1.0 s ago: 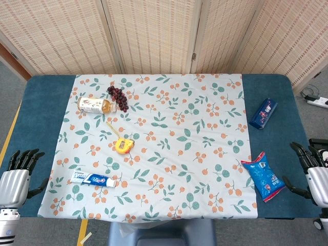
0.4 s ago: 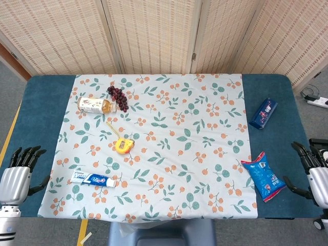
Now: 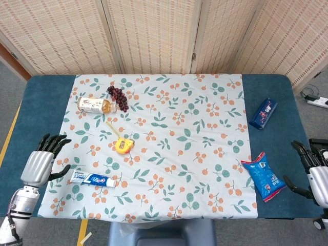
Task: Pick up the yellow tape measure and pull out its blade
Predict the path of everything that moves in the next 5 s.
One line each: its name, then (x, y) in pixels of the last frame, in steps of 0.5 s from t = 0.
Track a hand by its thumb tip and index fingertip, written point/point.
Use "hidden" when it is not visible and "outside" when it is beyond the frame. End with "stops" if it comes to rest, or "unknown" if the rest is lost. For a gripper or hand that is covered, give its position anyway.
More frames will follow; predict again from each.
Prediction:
yellow tape measure: (124, 146) (124, 146) (124, 146) (124, 145) (125, 145) (125, 143) (127, 141) (143, 145) (155, 147) (163, 148) (166, 149)
left robot hand: (70, 165)/(71, 140) (102, 160)/(109, 136) (117, 155)/(124, 136) (121, 153)/(127, 137) (122, 153)/(128, 137) (123, 151)/(128, 135) (126, 149)/(130, 133) (140, 155)/(145, 136) (151, 157)/(158, 138) (159, 158)/(167, 139) (162, 158)/(170, 139)
right robot hand: (284, 175)/(292, 142) (285, 175)/(292, 142) (284, 174)/(291, 142) (286, 174)/(293, 142) (286, 174)/(293, 142) (285, 175)/(291, 143) (266, 172)/(269, 141) (220, 160)/(213, 144) (198, 153)/(193, 140) (183, 149)/(178, 139) (180, 149)/(176, 140)

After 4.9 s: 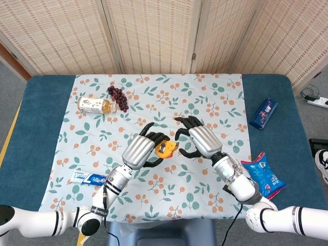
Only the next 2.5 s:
yellow tape measure: (166, 149) (166, 149) (168, 150) (167, 150) (157, 147) (136, 144)
left robot hand: (162, 158)/(170, 139) (162, 158)/(169, 139) (165, 159)/(172, 141) (164, 159)/(171, 141) (154, 156)/(160, 138) (133, 153)/(139, 136)
right robot hand: (179, 149)/(176, 140) (181, 150)/(179, 143) (181, 148)/(181, 145) (179, 147)/(180, 145) (186, 147)/(187, 145) (209, 150)/(210, 148)

